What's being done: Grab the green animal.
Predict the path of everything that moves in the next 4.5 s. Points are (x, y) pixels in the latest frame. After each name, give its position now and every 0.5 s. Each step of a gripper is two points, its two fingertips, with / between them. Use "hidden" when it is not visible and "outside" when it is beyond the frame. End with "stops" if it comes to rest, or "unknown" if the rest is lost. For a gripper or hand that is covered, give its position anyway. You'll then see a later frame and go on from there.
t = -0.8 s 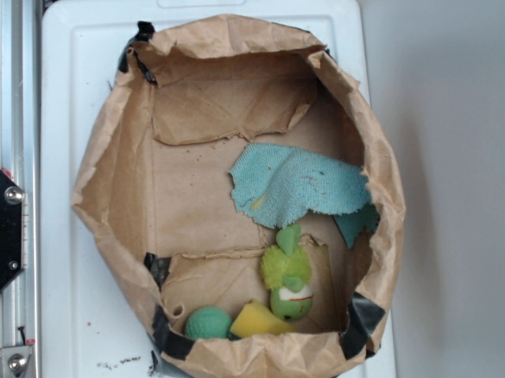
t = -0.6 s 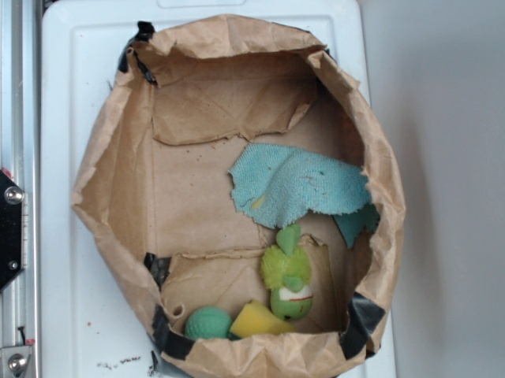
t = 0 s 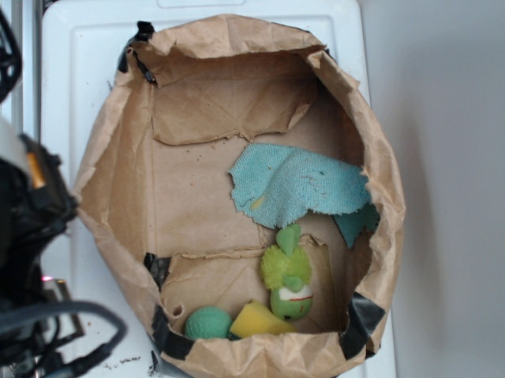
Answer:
green plush animal: (286, 274) (286, 274) (286, 274) (286, 274) (286, 274) (286, 274) hidden (286, 282) (281, 282) (243, 205)
black robot gripper: (8, 228)/(55, 303) (139, 196)/(190, 271) (225, 173)/(272, 248) (239, 171)/(283, 241) (213, 177)/(260, 248) (252, 210)/(300, 268) (256, 248)/(312, 280) (256, 261)/(310, 286) (256, 269)/(302, 287) (221, 183)/(273, 214)

